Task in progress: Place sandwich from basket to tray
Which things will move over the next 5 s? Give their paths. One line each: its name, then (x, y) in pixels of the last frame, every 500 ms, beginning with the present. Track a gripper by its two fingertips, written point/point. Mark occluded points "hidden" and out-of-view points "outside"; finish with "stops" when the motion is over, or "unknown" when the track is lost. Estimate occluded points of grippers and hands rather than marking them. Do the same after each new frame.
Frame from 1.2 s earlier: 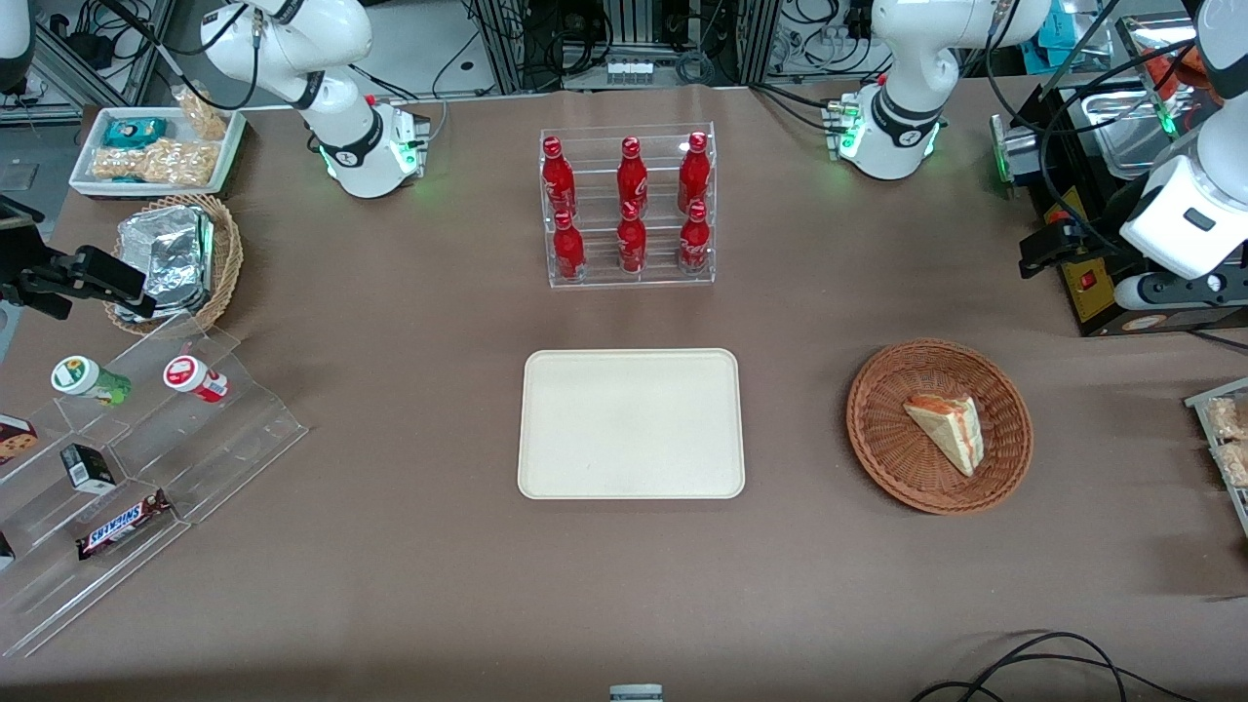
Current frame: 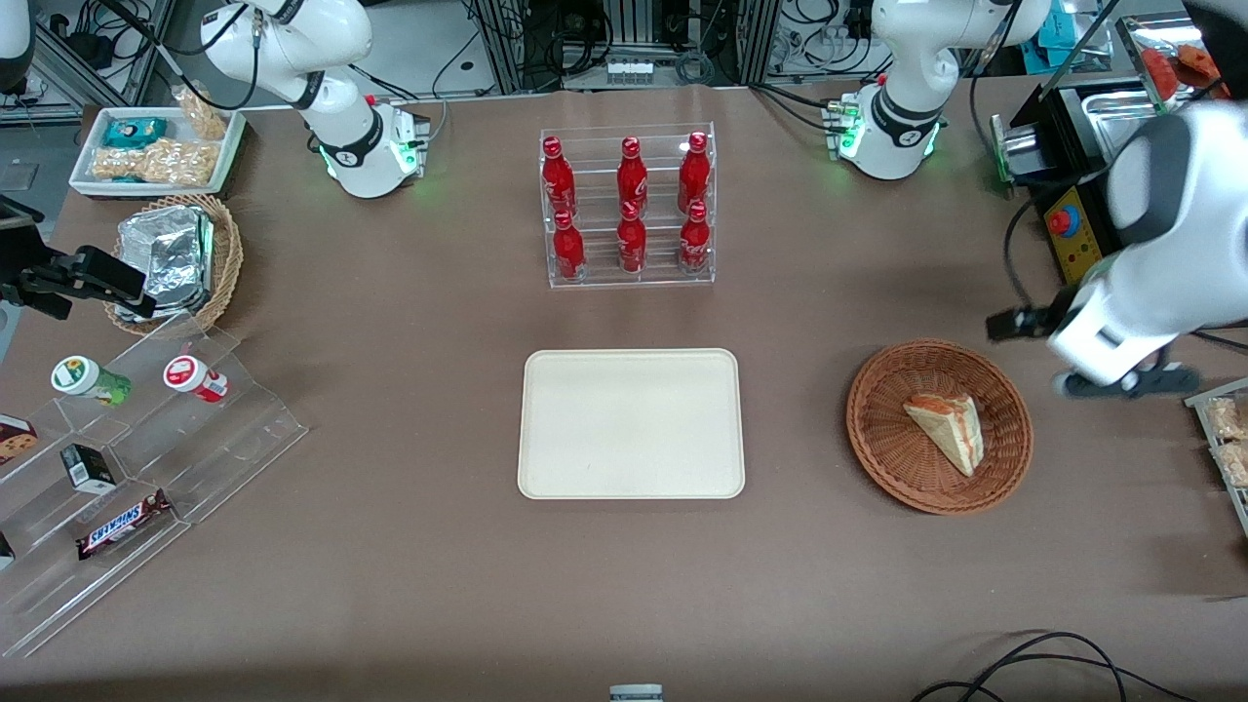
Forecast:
triangular sandwich: (948, 429) (948, 429) (948, 427) (950, 423) (940, 395) (792, 407) (687, 427) (665, 425) (642, 424) stops
gripper: (999, 332)/(1070, 327) (950, 391)/(1008, 375) (943, 432)/(977, 392) (949, 426)/(964, 403) (952, 392)/(959, 383) (792, 396)/(801, 393) (680, 397)/(689, 396) (642, 400)/(651, 399) (637, 408)/(646, 408) (619, 411)/(660, 404) (665, 332)/(731, 314)

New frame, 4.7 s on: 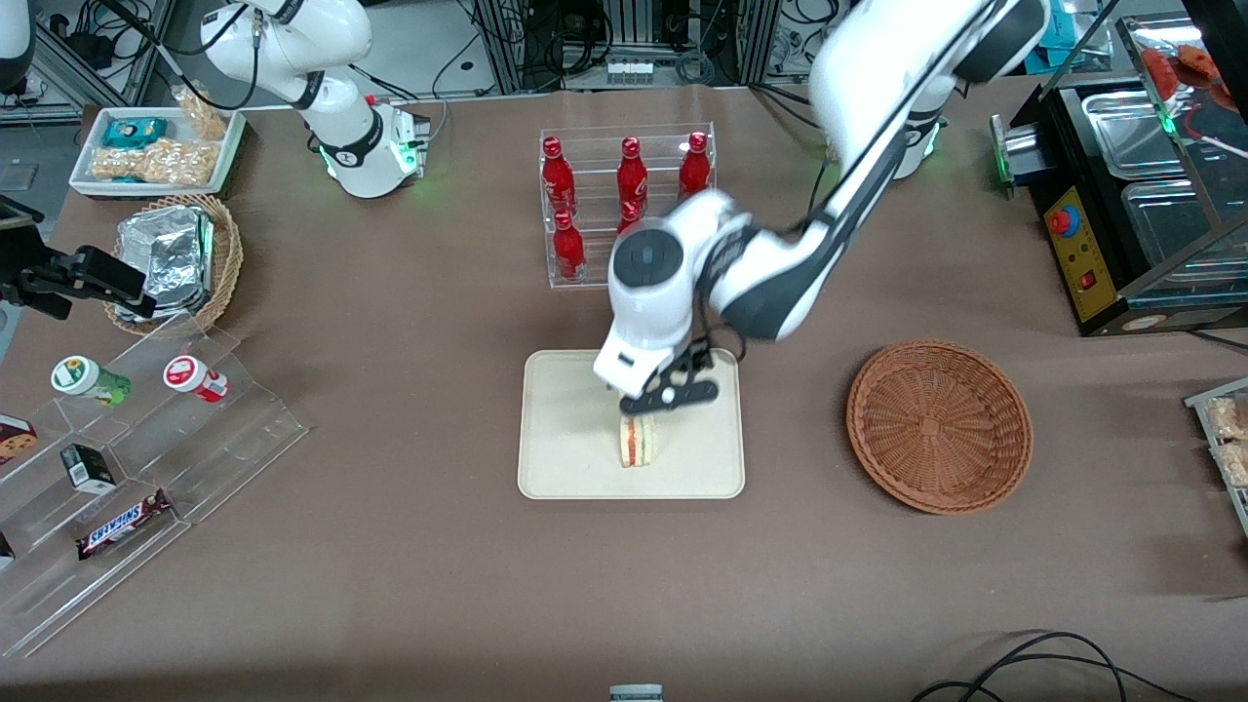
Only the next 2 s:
gripper: (632, 388)/(689, 376) (703, 305)/(770, 281) (803, 344)/(864, 311) (883, 319)/(949, 290) (974, 282)/(1049, 269)

